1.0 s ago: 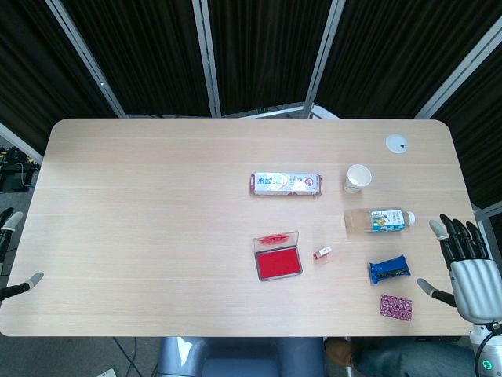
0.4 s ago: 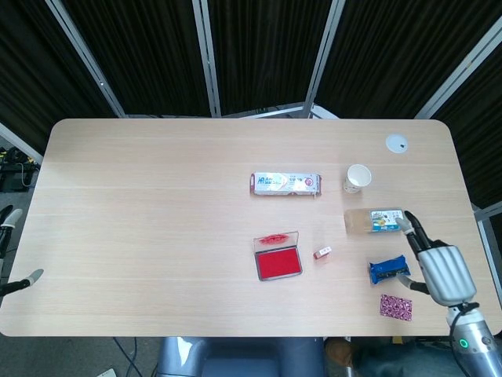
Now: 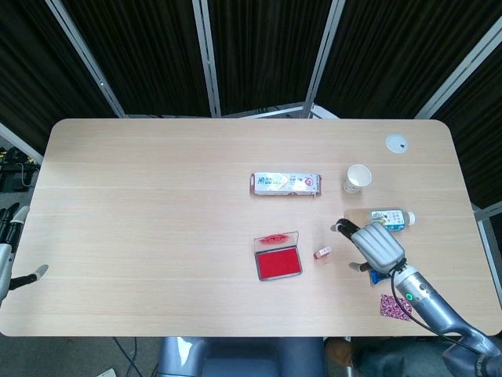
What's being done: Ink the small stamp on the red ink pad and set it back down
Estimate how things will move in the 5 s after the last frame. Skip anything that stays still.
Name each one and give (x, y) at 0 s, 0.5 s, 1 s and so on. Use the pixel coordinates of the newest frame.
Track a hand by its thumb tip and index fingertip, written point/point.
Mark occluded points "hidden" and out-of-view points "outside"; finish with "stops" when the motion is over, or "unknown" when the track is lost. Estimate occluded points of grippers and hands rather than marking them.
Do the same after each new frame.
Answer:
small red and white stamp: (322, 253) (322, 253) (322, 253) (322, 253) (321, 253) (313, 252) (291, 259) (281, 261) (278, 262) (279, 263) (289, 258)
right robot hand: (351, 265)/(332, 228) (338, 262)/(325, 242) (329, 259)/(317, 242) (326, 257)/(316, 244) (321, 255)/(315, 246) (313, 254)/(307, 245) (291, 263)/(283, 254) (281, 265)/(272, 256) (278, 266)/(270, 257) (279, 267)/(270, 258) (288, 262)/(280, 253)

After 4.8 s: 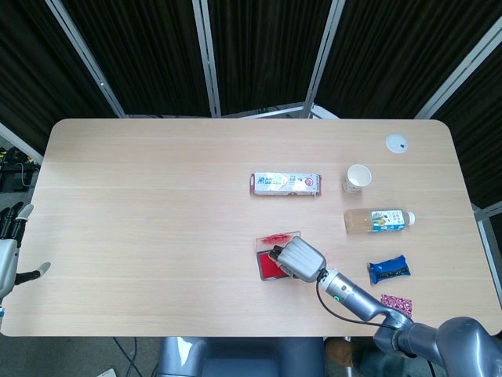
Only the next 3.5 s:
small red and white stamp: (281, 262) (300, 252) (316, 250) (322, 251) (324, 251) stops
right robot hand: (281, 266)/(272, 258) (299, 255)/(292, 246) (315, 252)/(309, 243) (322, 255)/(316, 245) (325, 255)/(318, 244) (325, 251)/(317, 240) (347, 255)/(340, 227) (377, 262)/(372, 214)

